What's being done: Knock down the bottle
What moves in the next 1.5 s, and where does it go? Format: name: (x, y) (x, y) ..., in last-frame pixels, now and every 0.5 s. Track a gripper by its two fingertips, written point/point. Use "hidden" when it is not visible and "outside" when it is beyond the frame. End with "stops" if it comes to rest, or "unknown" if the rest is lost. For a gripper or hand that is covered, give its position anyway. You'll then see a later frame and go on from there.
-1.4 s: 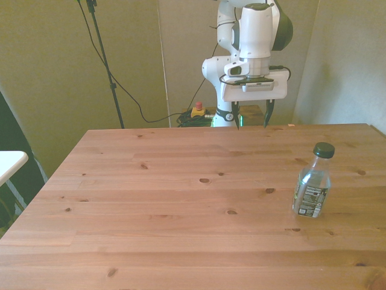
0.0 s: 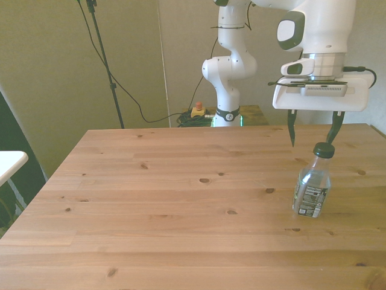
gripper: (293, 142)/(327, 145) (311, 150)/(332, 153) (317, 154)/(329, 155) (323, 173)/(323, 173)

